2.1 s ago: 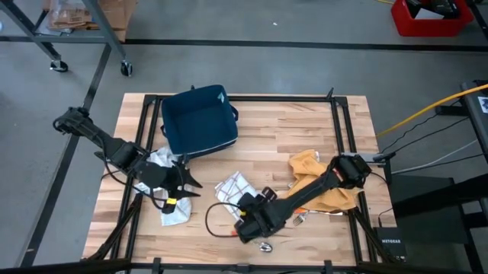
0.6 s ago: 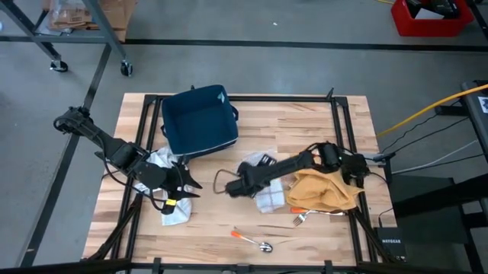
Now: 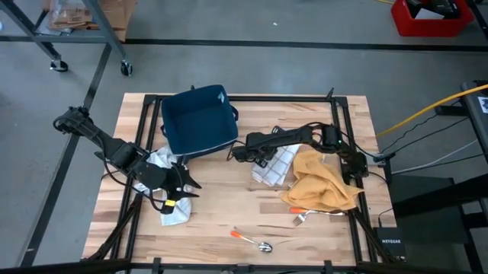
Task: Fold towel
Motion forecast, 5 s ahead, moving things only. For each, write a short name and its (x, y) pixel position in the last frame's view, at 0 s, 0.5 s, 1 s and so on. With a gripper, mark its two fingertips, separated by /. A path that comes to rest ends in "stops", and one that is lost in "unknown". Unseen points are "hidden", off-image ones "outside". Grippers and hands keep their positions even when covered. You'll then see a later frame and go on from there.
folded white checkered towel: (276, 161) (276, 158) (282, 150) (288, 143) (294, 135) stops
white towel with faint stripes: (167, 185) (167, 185) (167, 185) (167, 185) (167, 185) (167, 185) (167, 185) (168, 185) (168, 186) (173, 189) (183, 198)
robot's left gripper: (201, 188)/(199, 195) (202, 188)/(200, 195) (202, 188)/(200, 195) (201, 188)/(200, 195) (202, 187)/(200, 194) (183, 188)/(182, 195) (160, 187)/(161, 193) (151, 191)/(153, 197) (154, 189)/(157, 193) (159, 189)/(160, 189) (174, 212)/(174, 212)
robot's right gripper: (275, 148)/(279, 141) (266, 167)/(272, 160) (257, 176)/(262, 170) (268, 161)/(273, 154) (275, 151)/(280, 144) (259, 173)/(265, 165) (235, 202)/(239, 193) (229, 205)/(233, 196) stops

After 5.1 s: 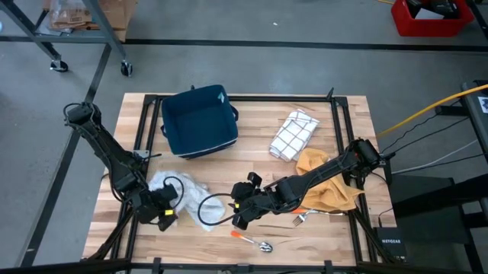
white towel with faint stripes: (185, 200) (199, 213) (204, 212) (204, 212) (204, 212) (204, 212) (204, 212) (204, 212) (203, 212) (212, 207) (232, 195)
robot's left gripper: (178, 219)/(178, 219) (195, 217)/(195, 217) (199, 191)/(199, 191) (200, 192)/(200, 192) (200, 192)/(200, 192) (199, 193)/(199, 193) (199, 193)/(199, 193) (199, 193)/(199, 193) (199, 193)/(199, 193) (203, 185)/(203, 185) (209, 169)/(207, 175)
robot's right gripper: (229, 204)/(233, 194) (225, 205)/(228, 195) (211, 205)/(215, 195) (214, 226)/(215, 214) (214, 219)/(216, 208) (219, 213)/(223, 203) (215, 204)/(220, 195) (212, 195)/(218, 187) (213, 197)/(214, 195) (229, 187)/(229, 186) (254, 150)/(254, 150)

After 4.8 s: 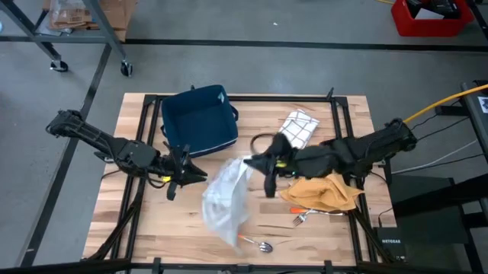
white towel with faint stripes: (226, 201) (241, 187) (249, 177) (248, 174) (246, 170) (247, 169) (247, 169) (246, 167) (244, 165) (242, 160) (239, 141)
robot's left gripper: (207, 175)/(206, 179) (210, 165)/(209, 174) (218, 190)/(215, 196) (231, 205)/(230, 211) (238, 192)/(239, 198) (245, 185)/(246, 191) (242, 184)/(243, 190) (245, 183)/(246, 190) (243, 199)/(243, 199) (202, 179)/(202, 179) (146, 95)/(146, 95)
robot's right gripper: (245, 162)/(245, 162) (262, 142)/(262, 142) (258, 136)/(258, 136) (247, 123)/(247, 123) (242, 123)/(242, 123) (242, 121)/(242, 120) (241, 124)/(241, 124) (241, 124)/(241, 124) (243, 121)/(244, 120) (269, 99)/(269, 99) (308, 67)/(308, 67)

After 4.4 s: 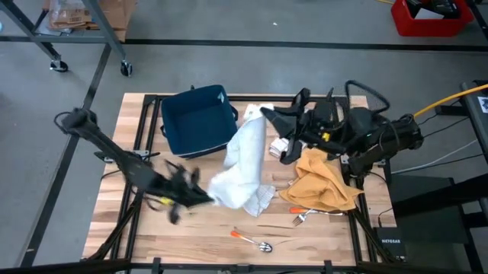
white towel with faint stripes: (242, 164) (239, 145) (236, 126) (229, 114) (227, 128) (223, 164) (218, 190) (223, 185) (222, 174) (223, 177) (225, 197)
robot's left gripper: (215, 198)/(214, 198) (152, 105)/(152, 105) (142, 78)/(142, 78) (131, 69)/(131, 69) (129, 106)/(129, 106) (84, 156)/(84, 156) (60, 154)/(60, 154) (138, 123)/(138, 123) (161, 115)/(161, 115) (170, 138)/(170, 138) (165, 197)/(165, 197)
robot's right gripper: (261, 106)/(262, 106) (304, 70)/(304, 70) (332, 53)/(332, 53) (331, 51)/(331, 51) (326, 87)/(326, 87) (357, 148)/(357, 148) (362, 170)/(362, 170) (301, 140)/(301, 140) (258, 110)/(258, 110) (260, 130)/(260, 130) (277, 184)/(277, 184)

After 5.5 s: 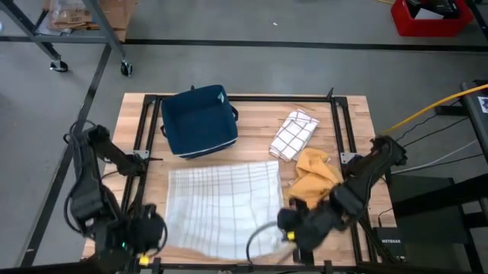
white towel with faint stripes: (225, 209) (226, 223) (226, 212) (227, 210) (227, 209) (228, 209) (228, 209) (228, 209) (228, 209) (227, 207) (218, 200)
robot's left gripper: (160, 248)/(160, 248) (159, 264)/(159, 264) (163, 227)/(163, 227) (164, 202)/(164, 202) (164, 191)/(164, 192) (161, 181)/(166, 185) (165, 183)/(169, 186) (174, 200)/(175, 203) (180, 206)/(181, 208) (183, 213)/(183, 214) (189, 228)/(189, 228)
robot's right gripper: (282, 240)/(282, 240) (285, 267)/(285, 267) (286, 215)/(286, 215) (280, 191)/(280, 191) (277, 187)/(278, 186) (280, 179)/(281, 174) (276, 172)/(279, 163) (267, 209)/(272, 202) (269, 215)/(274, 208) (268, 213)/(273, 206) (260, 187)/(265, 180)

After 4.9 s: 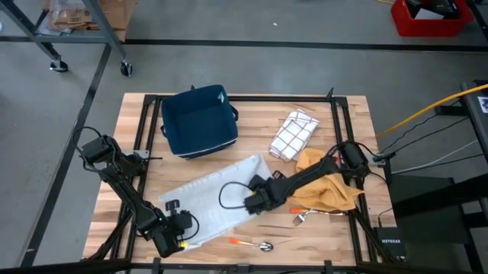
robot's left gripper: (187, 227)/(187, 227) (193, 226)/(193, 226) (197, 218)/(197, 218) (183, 197)/(183, 197) (179, 192)/(179, 193) (184, 199)/(184, 199) (193, 214)/(193, 214) (208, 223)/(208, 223) (206, 217)/(206, 217) (175, 211)/(175, 212) (174, 209)/(167, 215)
robot's right gripper: (261, 192)/(266, 186) (258, 177)/(265, 171) (245, 178)/(250, 171) (240, 190)/(245, 181) (241, 200)/(246, 192) (243, 193)/(248, 186) (253, 181)/(259, 175) (252, 170)/(258, 164) (231, 191)/(236, 183) (215, 220)/(219, 212) (213, 233)/(217, 224)

